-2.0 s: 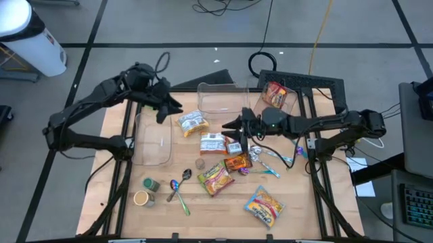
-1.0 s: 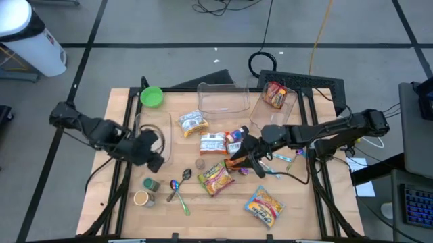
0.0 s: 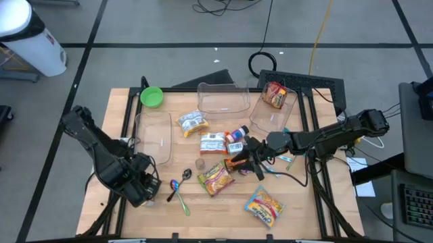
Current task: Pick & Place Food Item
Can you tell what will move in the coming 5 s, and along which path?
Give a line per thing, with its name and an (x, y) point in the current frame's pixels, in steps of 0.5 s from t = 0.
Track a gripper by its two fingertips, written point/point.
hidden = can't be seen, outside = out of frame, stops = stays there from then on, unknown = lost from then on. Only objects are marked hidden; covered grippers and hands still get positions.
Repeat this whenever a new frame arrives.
robot's left gripper: (139, 175)/(146, 178) (134, 176)/(145, 180) (135, 173)/(150, 180) (141, 181)/(155, 188) (142, 179)/(155, 186) (146, 179)/(155, 184) (146, 182)/(154, 186) (146, 182)/(153, 187) (159, 180)/(166, 185) (178, 161)/(185, 167) (200, 144)/(206, 149)
robot's right gripper: (233, 168)/(231, 162) (233, 168)/(231, 162) (233, 168)/(231, 162) (233, 168)/(231, 162) (233, 168)/(231, 162) (233, 168)/(231, 162) (233, 168)/(231, 162) (233, 168)/(231, 162) (233, 168)/(231, 162) (230, 163)/(228, 157) (226, 158)/(224, 144)

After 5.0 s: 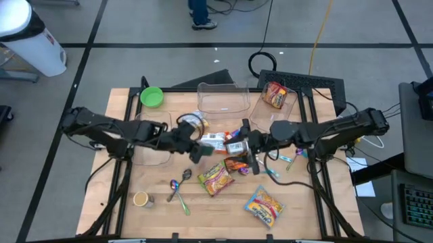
green-capped spice jar: (204, 150) (216, 137) (218, 135) (220, 135) (221, 134) (222, 135) (225, 136) stops
robot's left gripper: (200, 144)/(206, 149) (212, 132)/(217, 135) (212, 130)/(218, 134) (215, 130)/(220, 133) (218, 129)/(222, 133) (216, 129)/(221, 132) (221, 132)/(226, 135) stops
robot's right gripper: (226, 158)/(224, 144) (222, 154)/(223, 139) (217, 144)/(221, 131) (218, 139)/(223, 126) (218, 140)/(223, 127) (217, 140)/(222, 126) (218, 140)/(222, 129) (219, 140)/(223, 129) stops

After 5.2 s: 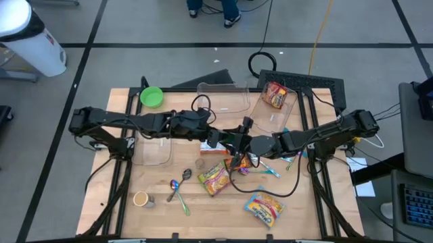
green-capped spice jar: (227, 137) (229, 134) (230, 120) (226, 106) (218, 103) (216, 101) (216, 99) (215, 98) (212, 101) (206, 109) (201, 118)
robot's left gripper: (223, 132)/(229, 136) (222, 126)/(228, 132) (209, 105)/(212, 113) (214, 110)/(215, 122) (214, 108)/(212, 119) (211, 103)/(210, 112) (217, 106)/(215, 115) (225, 103)/(222, 112) (225, 107)/(223, 113) (213, 117)/(210, 124) (202, 124)/(200, 132)
robot's right gripper: (222, 141)/(225, 131) (222, 137)/(226, 128) (228, 124)/(231, 115) (226, 103)/(227, 97) (215, 102)/(216, 97) (214, 100)/(215, 95) (214, 96)/(216, 91) (214, 97)/(215, 92) (214, 98)/(215, 92) (220, 98)/(219, 89) (213, 112)/(212, 103)

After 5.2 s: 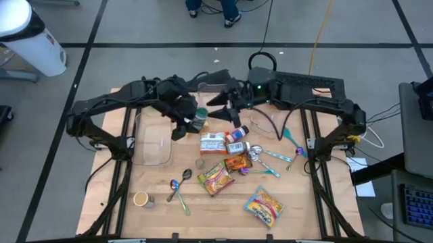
green-capped spice jar: (198, 121) (198, 123) (198, 124) (198, 124) (198, 124) (198, 124) (198, 120) (202, 112) (216, 91) (227, 86) (232, 85)
robot's left gripper: (199, 123)/(198, 132) (197, 125)/(196, 134) (197, 128)/(196, 136) (197, 128)/(196, 136) (197, 126)/(197, 137) (197, 125)/(197, 138) (195, 120)/(194, 133) (175, 88)/(176, 103) (149, 69)/(154, 83) (175, 83)/(177, 95) (190, 85)/(192, 97)
robot's right gripper: (208, 115)/(207, 105) (204, 118)/(204, 107) (198, 129)/(198, 117) (198, 127)/(197, 118) (198, 127)/(197, 119) (198, 126)/(198, 118) (198, 120)/(198, 112) (203, 109)/(204, 102) (215, 88)/(217, 82) (226, 80)/(230, 73) (231, 84)/(233, 78)

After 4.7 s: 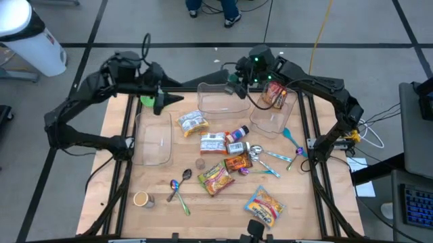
green-capped spice jar: (231, 84) (233, 86) (235, 87) (234, 88) (229, 95) (225, 105) (225, 107) stops
robot's left gripper: (183, 85)/(184, 97) (194, 85)/(195, 96) (196, 85)/(198, 96) (194, 82)/(196, 92) (191, 78)/(195, 88) stops
robot's right gripper: (228, 84)/(231, 77) (232, 86)/(234, 79) (231, 89)/(233, 83) (230, 90)/(232, 84) (226, 96)/(227, 89) (222, 105)/(223, 98) (221, 106)/(222, 99) (222, 109)/(223, 102) stops

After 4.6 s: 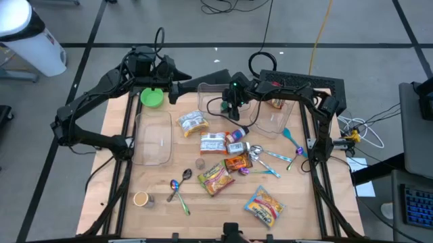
robot's left gripper: (192, 78)/(195, 88) (192, 78)/(195, 88) (191, 78)/(195, 88) (183, 76)/(186, 87) (156, 95)/(157, 106) (169, 110)/(168, 121) (189, 133)/(188, 141) (179, 152)/(180, 162) (182, 158)/(182, 169) (186, 162)/(187, 173) (189, 164)/(189, 175)
robot's right gripper: (221, 111)/(222, 104) (221, 112)/(222, 103) (219, 110)/(220, 101) (218, 92)/(220, 82) (215, 101)/(216, 94) (213, 119)/(215, 111) (211, 136)/(213, 128) (213, 146)/(214, 136) (212, 142)/(213, 133) (210, 130)/(213, 121) (210, 123)/(213, 114)

